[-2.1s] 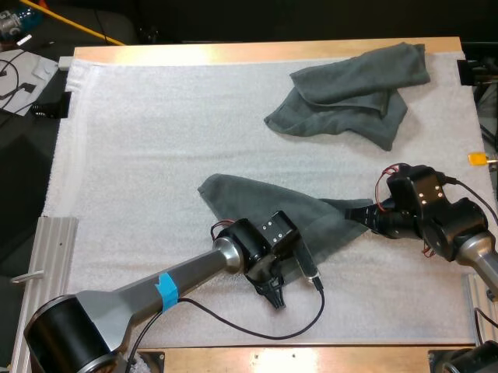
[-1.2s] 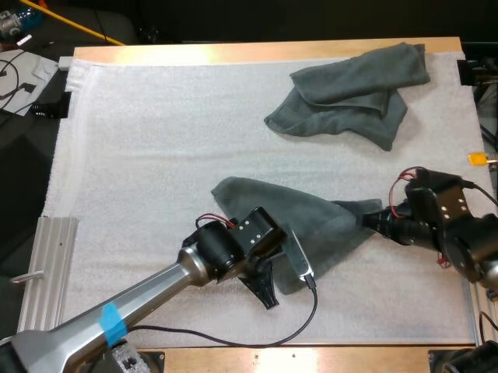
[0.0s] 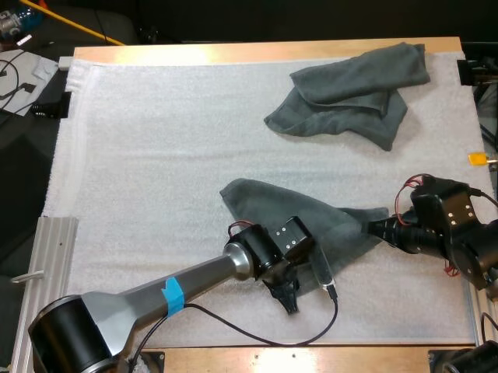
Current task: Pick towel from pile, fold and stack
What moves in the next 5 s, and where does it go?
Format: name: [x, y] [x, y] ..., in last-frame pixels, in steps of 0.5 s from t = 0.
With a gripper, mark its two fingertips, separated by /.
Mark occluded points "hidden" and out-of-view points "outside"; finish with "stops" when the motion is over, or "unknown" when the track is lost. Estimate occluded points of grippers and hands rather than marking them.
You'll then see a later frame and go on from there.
dark grey towel: [300, 228] [300, 228] [300, 228] [300, 228] [300, 228] [300, 229] [301, 229] [304, 229] [313, 233] [317, 258] [307, 283]
left gripper: [292, 288]/[279, 268] [291, 289]/[280, 271] [289, 285]/[281, 273] [288, 286]/[277, 269] [293, 290]/[280, 270] [295, 291]/[286, 276] [293, 284]/[290, 280] [285, 272]/[282, 268] [262, 260]/[259, 255] [248, 260]/[245, 256] [243, 255]/[240, 251]
right gripper: [369, 229]/[369, 225] [369, 229]/[369, 225] [369, 229]/[369, 225] [369, 229]/[369, 225] [369, 230]/[369, 226] [370, 231]/[370, 227] [370, 231]/[370, 227] [373, 229]/[373, 225] [384, 230]/[384, 226] [391, 254]/[391, 250] [367, 270]/[367, 266]

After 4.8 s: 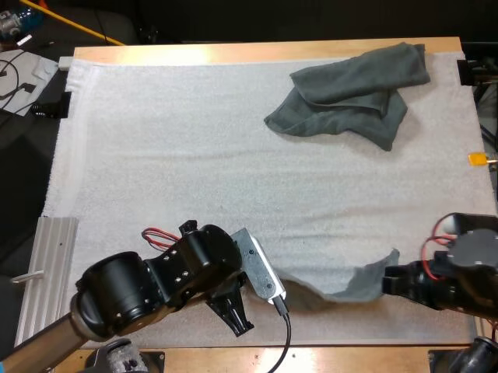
dark grey towel: [315, 286] [294, 278] [293, 250] [291, 230] [291, 225] stops
left gripper: [244, 269]/[241, 264] [241, 235]/[238, 231] [235, 196]/[232, 192] [233, 175]/[228, 166] [231, 181]/[227, 163] [217, 207]/[221, 185] [199, 258]/[205, 232] [191, 298]/[196, 276] [193, 307]/[198, 286] [196, 308]/[202, 288] [205, 304]/[211, 286]
right gripper: [386, 281]/[386, 277] [339, 253]/[339, 249] [336, 206]/[336, 202] [335, 173]/[331, 165] [338, 170]/[331, 155] [352, 193]/[349, 176] [373, 236]/[369, 219] [368, 286]/[368, 271] [362, 296]/[352, 286] [352, 292]/[341, 281] [350, 288]/[341, 279]

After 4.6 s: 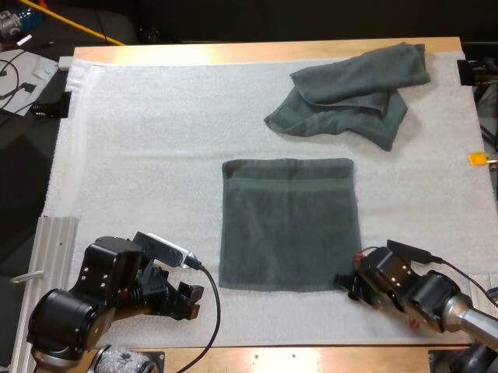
dark grey towel: [291, 225] [291, 225] [291, 225] [291, 225] [291, 225] [291, 225] [291, 226] [292, 232] [289, 247] [289, 235] [289, 221]
left gripper: [197, 309]/[203, 288] [207, 302]/[212, 285] [217, 296]/[222, 282] [226, 290]/[231, 278] [236, 288]/[243, 278] [238, 288]/[244, 279] [240, 285]/[242, 282] [235, 294]/[237, 291] [226, 311]/[228, 308] [231, 266]/[233, 263] [224, 229]/[226, 226]
right gripper: [350, 291]/[339, 280] [350, 287]/[341, 278] [349, 284]/[343, 277] [349, 281]/[345, 276] [349, 281]/[345, 276] [349, 281]/[345, 276] [349, 281]/[345, 276] [347, 279]/[345, 275] [349, 289]/[347, 285] [346, 259]/[344, 255] [356, 221]/[354, 217]

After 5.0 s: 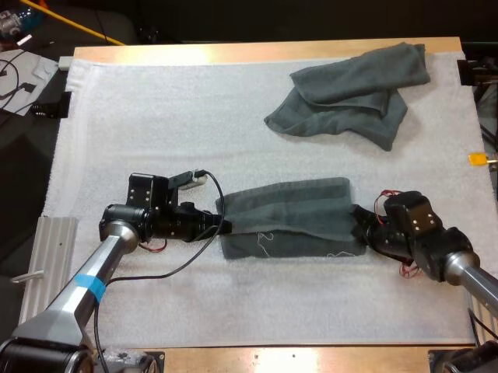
left gripper: [224, 229]/[226, 226] [224, 218]/[229, 213] [223, 208]/[233, 199] [222, 199]/[234, 189] [214, 208]/[228, 197] [200, 238]/[214, 227] [196, 254]/[210, 240] [192, 270]/[206, 254] [189, 283]/[202, 265] stops
right gripper: [356, 221]/[354, 217] [354, 208]/[349, 198] [353, 195]/[344, 179] [352, 185]/[339, 165] [355, 189]/[343, 171] [365, 196]/[357, 180] [371, 198]/[365, 183] [377, 200]/[373, 186] [375, 204]/[373, 189] [358, 211]/[351, 205] [340, 211]/[335, 207]

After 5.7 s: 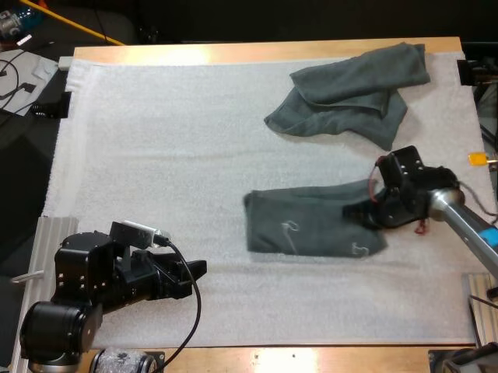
dark grey towel: [315, 221] [356, 221] [333, 226] [324, 226] stops
left gripper: [190, 286]/[203, 268] [190, 287]/[203, 269] [191, 288]/[204, 270] [191, 288]/[205, 270] [191, 288]/[205, 270] [191, 288]/[205, 270] [191, 288]/[205, 270] [191, 288]/[205, 270] [194, 275]/[209, 257] [217, 258]/[232, 243] [253, 245]/[267, 234]
right gripper: [356, 213]/[354, 210] [389, 215]/[387, 212] [335, 217]/[333, 214] [308, 221]/[305, 218] [295, 229]/[292, 226] [283, 248]/[273, 236] [302, 250]/[293, 237] [341, 262]/[334, 246] [374, 276]/[370, 256] [384, 282]/[382, 260] [385, 283]/[382, 262]

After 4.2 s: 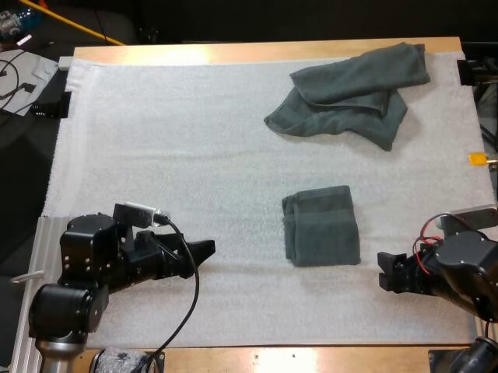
dark grey towel: [321, 227] [321, 227] [321, 227] [321, 227] [322, 227] [334, 227] [274, 220] [179, 221] [164, 222] [150, 223] [135, 224]
left gripper: [195, 267]/[211, 248] [232, 253]/[246, 240] [268, 239]/[281, 231] [292, 229]/[304, 225] [303, 232]/[316, 228] [317, 228]/[321, 225] [259, 218]/[262, 215] [172, 220]/[175, 217] [161, 217]/[167, 211] [150, 214]/[158, 206] [138, 211]/[150, 200]
right gripper: [384, 281]/[381, 259] [384, 282]/[382, 261] [385, 284]/[382, 263] [385, 285]/[384, 264] [386, 286]/[384, 266] [386, 286]/[384, 266] [386, 286]/[384, 266] [386, 286]/[384, 266] [385, 287]/[383, 268] [384, 289]/[381, 269] [384, 290]/[379, 271]

